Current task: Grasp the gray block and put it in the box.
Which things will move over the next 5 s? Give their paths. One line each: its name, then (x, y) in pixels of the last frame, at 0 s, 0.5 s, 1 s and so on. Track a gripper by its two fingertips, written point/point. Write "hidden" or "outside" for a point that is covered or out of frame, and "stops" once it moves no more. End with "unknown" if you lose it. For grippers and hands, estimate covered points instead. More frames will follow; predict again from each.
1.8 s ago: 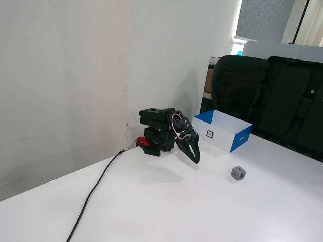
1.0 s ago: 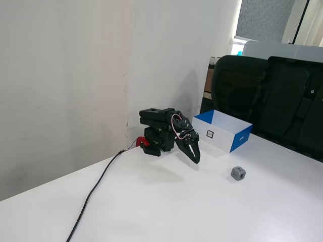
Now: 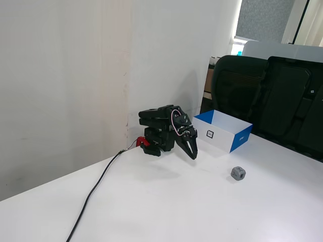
black robot gripper: (194, 159)/(196, 158) (198, 148)/(200, 147) (200, 144)/(203, 143) (202, 142)/(205, 141) (211, 144)/(213, 143) (219, 151)/(232, 151) (225, 157)/(243, 159) (226, 163)/(245, 165) (228, 165)/(248, 167) (231, 168)/(251, 170) (229, 170)/(248, 173)

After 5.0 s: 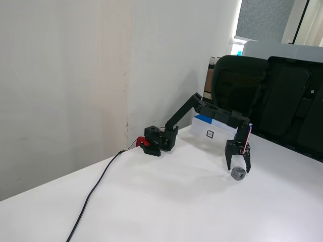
gray block: (238, 173) (237, 175) (235, 177) (234, 174) (234, 167) (233, 153) (232, 131) (230, 111) (224, 107) (218, 115) (215, 131)
black robot gripper: (229, 170)/(248, 173) (229, 171)/(245, 174) (228, 172)/(242, 174) (228, 170)/(241, 172) (227, 162)/(240, 164) (227, 150)/(239, 151) (226, 130)/(235, 128) (224, 112)/(231, 108) (219, 108)/(224, 104) (215, 106)/(219, 103) (217, 109)/(220, 106)

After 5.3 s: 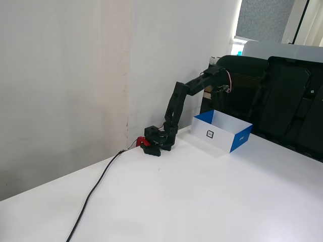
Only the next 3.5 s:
black robot gripper: (221, 110)/(224, 108) (226, 119)/(230, 118) (219, 129)/(222, 128) (210, 143)/(213, 142) (201, 162)/(204, 161) (196, 166)/(199, 164) (193, 167)/(196, 166) (193, 165)/(196, 164)

